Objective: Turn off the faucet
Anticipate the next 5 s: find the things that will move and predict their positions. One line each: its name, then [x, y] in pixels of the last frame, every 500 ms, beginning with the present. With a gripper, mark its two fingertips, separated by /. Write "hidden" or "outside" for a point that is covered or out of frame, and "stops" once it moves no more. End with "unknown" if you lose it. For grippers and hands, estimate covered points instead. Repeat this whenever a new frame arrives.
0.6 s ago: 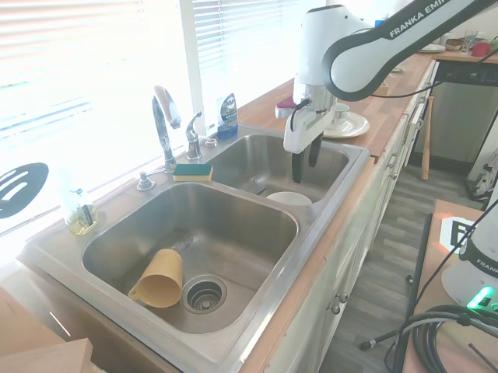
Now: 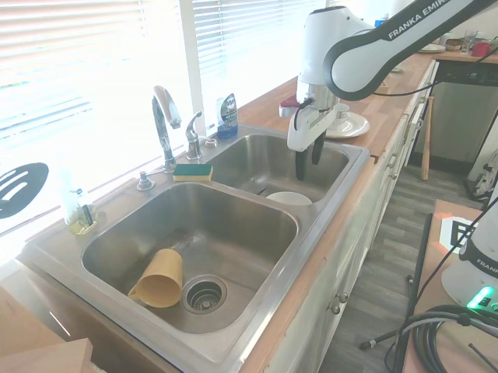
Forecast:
robot gripper: [300, 180]/[315, 164] [303, 177]/[313, 167] [307, 174]/[311, 169] [291, 163]/[293, 162] [251, 141]/[253, 141] [212, 119]/[214, 117] [202, 115]/[204, 114] [199, 117]/[201, 115] [195, 119]/[197, 117] [195, 123]/[197, 122] [198, 127]/[200, 125]

